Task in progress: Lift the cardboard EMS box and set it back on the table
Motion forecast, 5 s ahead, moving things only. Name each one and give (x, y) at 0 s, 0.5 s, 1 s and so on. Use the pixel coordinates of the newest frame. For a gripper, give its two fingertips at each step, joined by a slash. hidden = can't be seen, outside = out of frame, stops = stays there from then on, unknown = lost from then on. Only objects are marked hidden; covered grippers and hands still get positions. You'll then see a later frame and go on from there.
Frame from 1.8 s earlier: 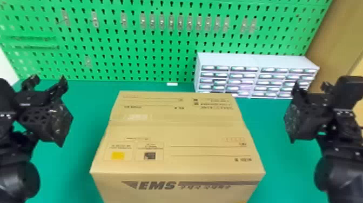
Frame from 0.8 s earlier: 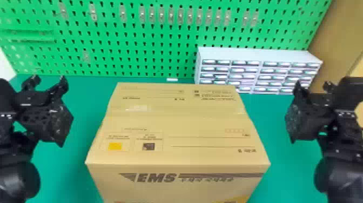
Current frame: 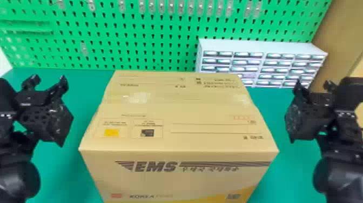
cardboard EMS box: (179, 139) (179, 137) (179, 137) (179, 137) (179, 137) (180, 137) (181, 137) (179, 136) (178, 134) (177, 126) (175, 117)
left gripper: (36, 77)/(64, 78) (35, 77)/(63, 78) (33, 80)/(62, 81) (38, 79)/(66, 81) (52, 76)/(80, 78) (66, 73)/(93, 76) (77, 70)/(103, 75) (77, 70)/(104, 74) (77, 67)/(103, 71) (73, 57)/(100, 61) (66, 47)/(95, 51)
right gripper: (298, 81)/(327, 83) (298, 81)/(326, 82) (293, 84)/(320, 85) (289, 90)/(315, 91) (278, 87)/(304, 88) (268, 84)/(293, 85) (259, 82)/(284, 83) (256, 81)/(280, 82) (254, 79)/(279, 79) (256, 71)/(280, 71) (257, 62)/(282, 62)

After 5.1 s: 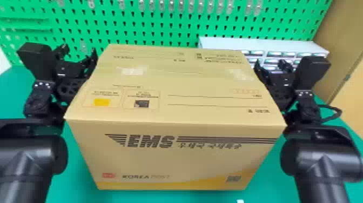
cardboard EMS box: (174, 117) (174, 117) (174, 117) (174, 117) (174, 118) (175, 134) (175, 138) stops
left gripper: (65, 46)/(95, 50) (65, 46)/(94, 50) (65, 47)/(94, 50) (65, 47)/(94, 51) (65, 48)/(94, 51) (72, 71)/(99, 73) (73, 79)/(99, 82) (52, 76)/(80, 79) (33, 75)/(64, 77) (28, 74)/(59, 77) (26, 74)/(57, 76)
right gripper: (257, 61)/(281, 61) (257, 61)/(281, 61) (257, 61)/(281, 61) (257, 61)/(281, 61) (257, 61)/(281, 61) (250, 81)/(273, 81) (248, 86)/(271, 85) (270, 86)/(295, 86) (295, 88)/(322, 88) (301, 90)/(329, 91) (301, 90)/(328, 90)

